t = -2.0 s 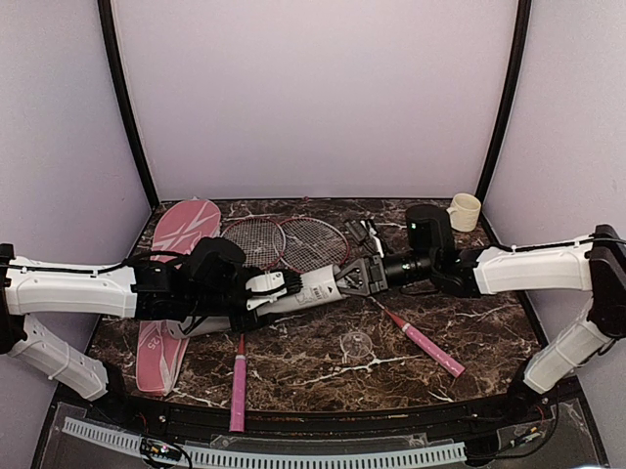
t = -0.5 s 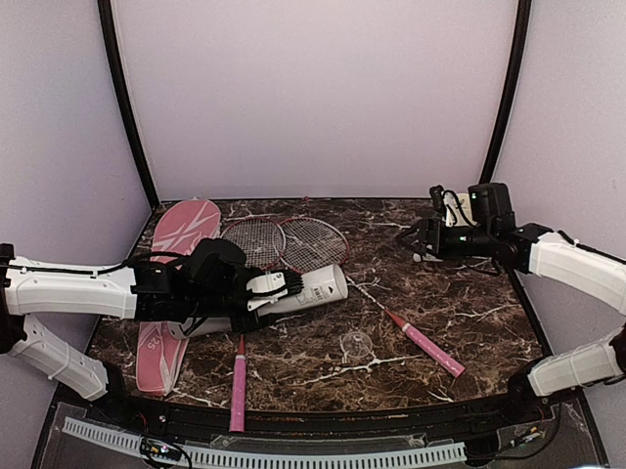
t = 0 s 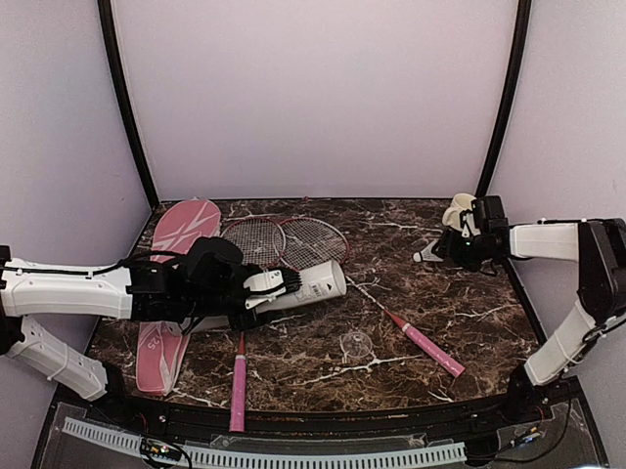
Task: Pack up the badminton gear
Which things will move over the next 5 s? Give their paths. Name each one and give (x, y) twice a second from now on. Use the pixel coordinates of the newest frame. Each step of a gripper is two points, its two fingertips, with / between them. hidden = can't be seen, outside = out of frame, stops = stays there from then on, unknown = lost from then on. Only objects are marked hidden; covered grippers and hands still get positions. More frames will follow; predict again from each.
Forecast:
white shuttlecock: (428, 255) (428, 255) (429, 257) (433, 259) (431, 260) (406, 265) (371, 279) (365, 271) (366, 271) (361, 273) (351, 276)
robot's right gripper: (433, 249)/(453, 259) (430, 240)/(444, 245) (431, 256)/(435, 258) (433, 255)/(433, 255) (436, 252)/(436, 252) (408, 264)/(408, 264) (368, 287)/(368, 287) (373, 266)/(373, 266) (363, 280)/(363, 280) (366, 267)/(366, 267) (358, 282)/(358, 282)

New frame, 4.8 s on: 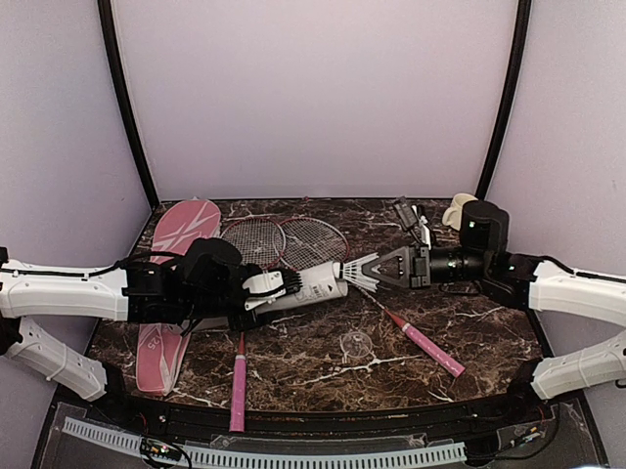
white shuttlecock: (356, 272) (344, 280) (336, 281) (329, 282) hidden hidden hidden hidden hidden hidden hidden
clear plastic tube lid: (356, 344) (356, 344) (356, 344) (356, 344) (356, 344) (356, 344) (356, 344) (356, 344) (356, 344) (357, 341) (363, 316)
robot's right gripper: (363, 271)/(363, 271) (348, 285)/(348, 285) (333, 287)/(333, 287) (321, 287)/(321, 287) (320, 286)/(322, 286) (363, 261)/(371, 257) (385, 288)/(404, 290) (374, 338)/(383, 338) (365, 338)/(372, 337) (365, 337)/(367, 337) (378, 311)/(379, 311)

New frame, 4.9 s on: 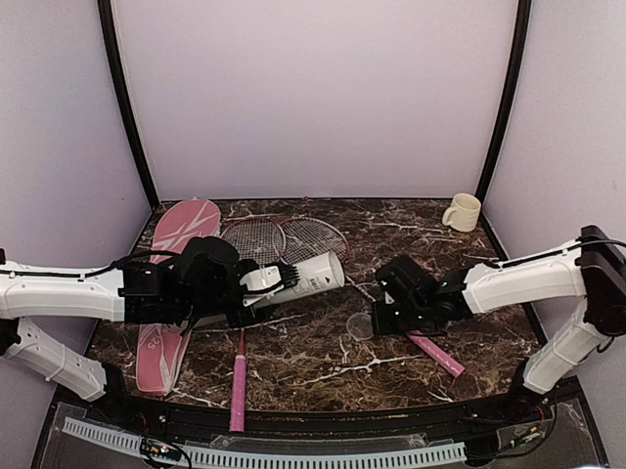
white shuttlecock tube: (255, 294) (259, 292) (263, 293) (265, 294) (265, 296) (264, 296) (262, 299) (257, 305) (253, 311) stops
clear plastic tube lid: (361, 325) (377, 250) (358, 257) (347, 260) (343, 263) (342, 264) (338, 268) (333, 277) (328, 285) stops
robot's left gripper: (268, 275)/(277, 306) (271, 274)/(282, 306) (275, 274)/(286, 306) (276, 278)/(287, 309) (277, 280)/(287, 311) (277, 281)/(287, 312) (277, 282)/(287, 313) (276, 286)/(285, 317) (266, 295)/(274, 326) stops
robot's right gripper: (375, 322)/(375, 322) (388, 251)/(388, 251) (364, 257)/(364, 257) (354, 257)/(354, 257) (351, 262)/(351, 262) (349, 265)/(351, 265) (345, 267)/(353, 266) (337, 265)/(345, 264) (323, 280)/(330, 280) (319, 284)/(326, 284) (321, 292)/(328, 292)

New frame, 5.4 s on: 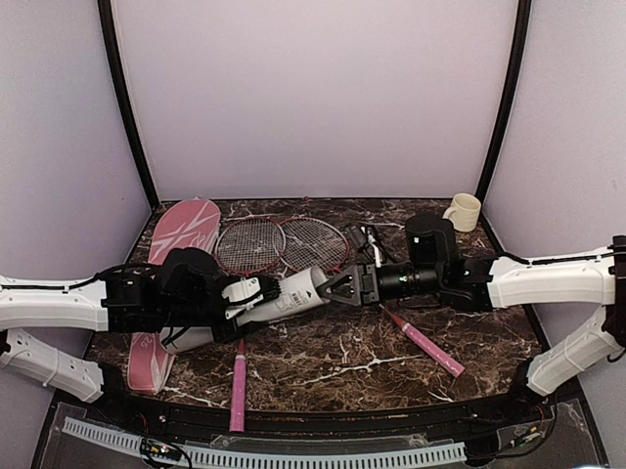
white shuttlecock tube: (246, 310) (249, 305) (268, 284) (299, 267) (317, 259) (322, 261) (343, 259) (393, 253) (432, 259) (436, 273) (431, 274)
clear plastic tube lid: (320, 284) (324, 277) (339, 239) (350, 188) (339, 158) (327, 153) (343, 153) (382, 157) (410, 179) (409, 211) (405, 218)
robot's left gripper: (260, 295)/(268, 325) (264, 291)/(273, 322) (276, 267)/(289, 296) (307, 237)/(328, 256) (323, 225)/(347, 231) (323, 233)/(344, 235) (308, 227)/(335, 229) (215, 214)/(246, 215) (178, 225)/(210, 231) (178, 234)/(210, 242) (180, 237)/(212, 245)
robot's right gripper: (317, 295)/(324, 295) (325, 286)/(334, 286) (378, 243)/(396, 250) (383, 270)/(400, 272) (320, 293)/(341, 281) (302, 276)/(325, 268) (310, 277)/(328, 271) (387, 250)/(407, 247) (426, 269)/(446, 265) (424, 277)/(442, 272) (415, 274)/(438, 270)

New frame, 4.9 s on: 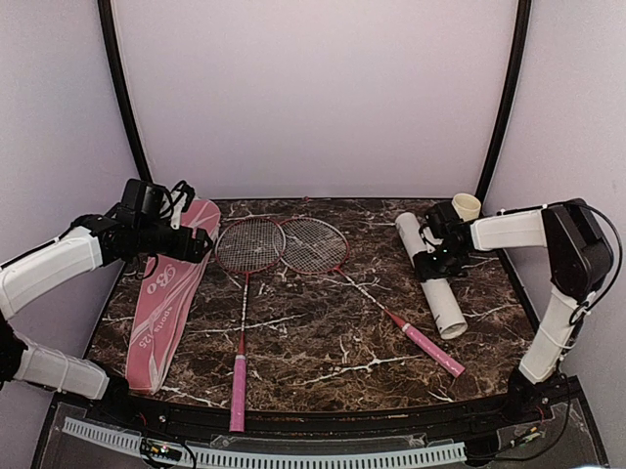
pink racket bag: (168, 291) (168, 291) (168, 291) (168, 291) (168, 291) (168, 291) (172, 291) (187, 287) stops
red racket with pink handle: (245, 308) (245, 308) (245, 308) (245, 308) (245, 308) (245, 308) (245, 308) (245, 308) (245, 308) (248, 307) (265, 306)
robot's left gripper: (180, 237)/(212, 245) (184, 240)/(215, 247) (184, 242)/(214, 249) (179, 277)/(195, 280) (179, 289)/(193, 292) (182, 290)/(191, 292) (188, 290)/(189, 291) (191, 268)/(192, 268) (183, 261)/(184, 261) stops
robot's right gripper: (417, 275)/(438, 271) (410, 272)/(442, 268) (416, 243)/(449, 242) (399, 249)/(429, 249) (382, 254)/(412, 255) (380, 256)/(409, 257) (369, 269)/(397, 270) (296, 304)/(329, 299) (240, 322)/(270, 313) (236, 324)/(261, 315) (255, 322)/(272, 315)

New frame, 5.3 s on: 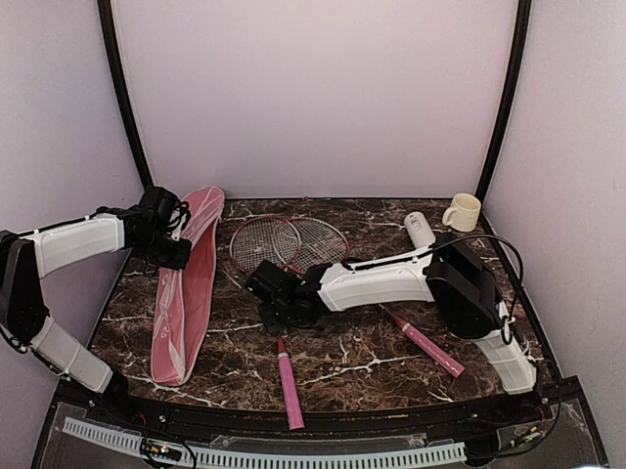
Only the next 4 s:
pink racket bag: (186, 284) (186, 285) (202, 288) (230, 291) (248, 293) (253, 296) (270, 307) (287, 308) (295, 307)
red racket with pink handle: (275, 305) (281, 304) (321, 285) (363, 285) (365, 308) (342, 332) (325, 326) (322, 310) (325, 301)
robot's left gripper: (183, 261)/(184, 261) (184, 262)/(185, 262) (200, 266)/(201, 267) (241, 282)/(242, 283) (256, 271)/(257, 271) (260, 273)/(261, 274) (284, 289)/(285, 290) (306, 297)/(307, 298) (313, 298)/(314, 298)
robot's right gripper: (273, 317)/(282, 314) (283, 314)/(284, 313) (319, 284)/(320, 283) (374, 289)/(375, 289) (368, 328)/(369, 327) (351, 345)/(352, 344) (324, 337)/(325, 336) (319, 313)/(320, 313) (323, 303)/(324, 303)

